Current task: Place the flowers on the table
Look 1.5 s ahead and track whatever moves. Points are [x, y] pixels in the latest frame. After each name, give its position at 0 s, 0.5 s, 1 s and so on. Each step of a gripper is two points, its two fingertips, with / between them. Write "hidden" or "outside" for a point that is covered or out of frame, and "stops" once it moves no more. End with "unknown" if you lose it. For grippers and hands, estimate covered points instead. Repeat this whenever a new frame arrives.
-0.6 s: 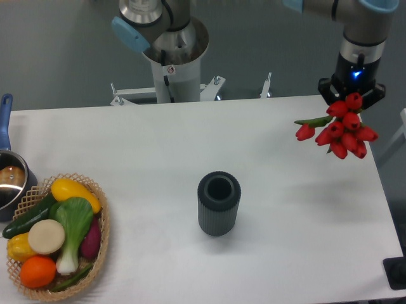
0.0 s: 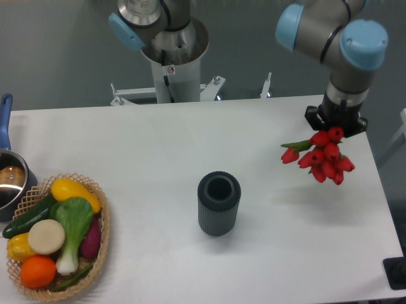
red tulip bouquet: [322, 156] [309, 177] [284, 193] [285, 193]
gripper: [328, 140]/[328, 140] [322, 161]/[314, 159] [320, 174]/[295, 166] [348, 166]/[310, 158]

